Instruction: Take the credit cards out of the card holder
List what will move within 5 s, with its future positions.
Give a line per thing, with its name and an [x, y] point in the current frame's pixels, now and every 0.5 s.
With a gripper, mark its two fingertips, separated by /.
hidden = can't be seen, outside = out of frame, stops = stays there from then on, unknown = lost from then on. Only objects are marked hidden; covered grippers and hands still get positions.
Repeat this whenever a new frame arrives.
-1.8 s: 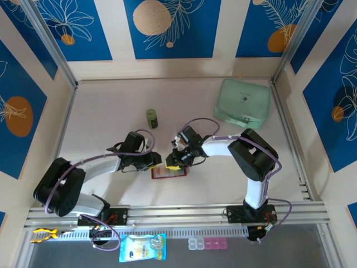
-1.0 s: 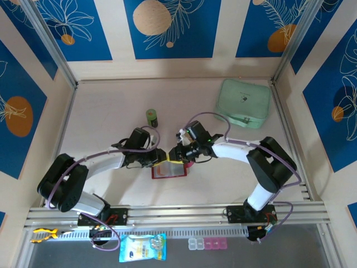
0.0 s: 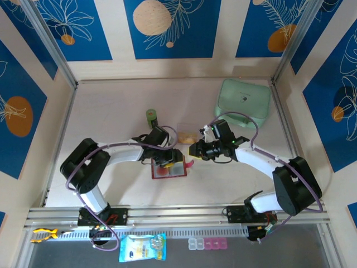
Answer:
robot's left gripper: [174, 163]/[182, 161] [176, 162]/[184, 160] [168, 158]/[175, 155] [158, 163]/[164, 160] [158, 165]/[161, 164] [157, 165]/[159, 164] [157, 168]/[157, 167] stops
robot's right gripper: [191, 150]/[194, 152] [191, 152]/[195, 153] [182, 154]/[186, 156] [171, 158]/[175, 160] [170, 162]/[174, 163] [168, 161]/[172, 162] [168, 162]/[172, 163] [168, 163]/[172, 164] [167, 164]/[170, 165] [170, 163]/[173, 164] [169, 163]/[173, 163]

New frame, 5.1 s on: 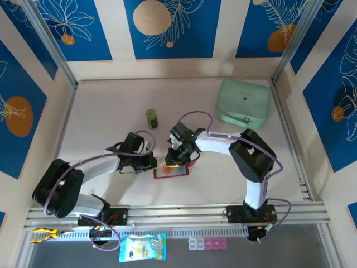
red and white credit card: [165, 167] [166, 167] [166, 167] [166, 167] [166, 167] [166, 167] [166, 166] [169, 166] [178, 161] [188, 142] [191, 122]
robot's right gripper: [170, 163]/[173, 163] [172, 161]/[176, 162] [173, 161]/[177, 162] [173, 163]/[176, 164] [171, 163]/[175, 164] [172, 163]/[175, 164] [172, 163]/[173, 164] [176, 162]/[177, 162] [183, 159]/[183, 159] [197, 139]/[197, 139] [200, 119]/[200, 119]

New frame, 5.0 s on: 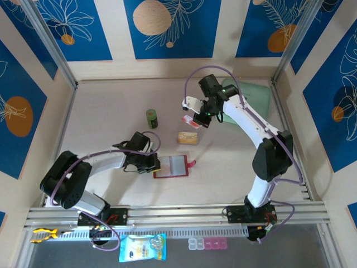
red and white credit card: [191, 122] [191, 121] [187, 127] [188, 128] [188, 128] hidden hidden [188, 128] stops
robot's right gripper: [200, 119]/[200, 119] [198, 118]/[198, 118] [196, 125]/[197, 122] [196, 116]/[198, 113] [187, 126]/[188, 125] [171, 151]/[174, 152] [164, 158]/[169, 159] [162, 163]/[167, 164] [164, 164]/[170, 165] [167, 165]/[173, 165] [169, 164]/[174, 165]

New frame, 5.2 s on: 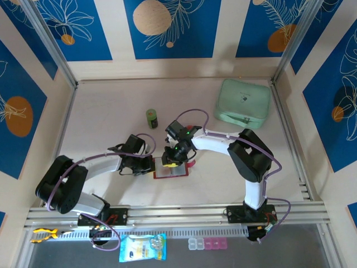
robot's left gripper: [154, 169]/[154, 168] [154, 169]/[154, 168] [153, 168]/[154, 168] [153, 165]/[153, 165] [157, 164]/[161, 162] [161, 164]/[163, 163] [163, 160]/[167, 158] [170, 159]/[176, 157] [176, 161]/[183, 158] [178, 163]/[186, 161] [179, 163]/[186, 161]
robot's right gripper: [167, 162]/[171, 163] [164, 163]/[168, 164] [170, 163]/[175, 164] [171, 164]/[175, 165] [171, 164]/[174, 165] [171, 164]/[174, 165] [173, 158]/[177, 160] [185, 151]/[189, 153] [192, 152]/[197, 154] [194, 154]/[199, 156] [195, 155]/[199, 157]

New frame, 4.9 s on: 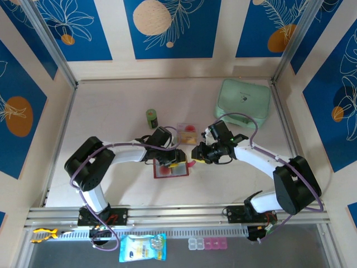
robot's left gripper: [179, 163]/[186, 161] [177, 158]/[183, 155] [163, 158]/[167, 156] [159, 164]/[159, 163] [157, 166]/[157, 166] [156, 167]/[156, 167] [156, 167]/[156, 167] [156, 167]/[156, 167] [156, 167]/[156, 167] [156, 164]/[156, 164] [159, 166]/[159, 166]
robot's right gripper: [195, 155]/[199, 157] [189, 156]/[194, 158] [178, 158]/[183, 159] [171, 159]/[175, 160] [168, 160]/[171, 161] [168, 162]/[172, 163] [168, 163]/[171, 164] [167, 165]/[170, 165] [170, 164]/[173, 164] [171, 162]/[174, 163] [173, 160]/[176, 161]

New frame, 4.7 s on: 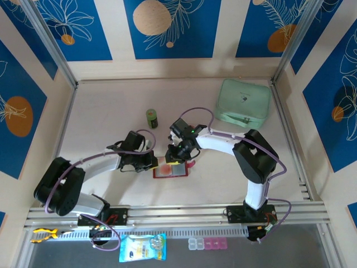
red and white credit card: [165, 167] [165, 167] [165, 167] [165, 167] [165, 167] [165, 167] [165, 166] [167, 166] [171, 165] [175, 164] [175, 164]
robot's right gripper: [170, 160]/[173, 160] [173, 161]/[177, 161] [172, 161]/[176, 162] [171, 163]/[175, 164] [171, 163]/[175, 164] [171, 163]/[175, 164] [171, 162]/[173, 163] [171, 162]/[172, 163] [177, 160]/[177, 160] [182, 160]/[182, 160] [179, 160]/[180, 160]

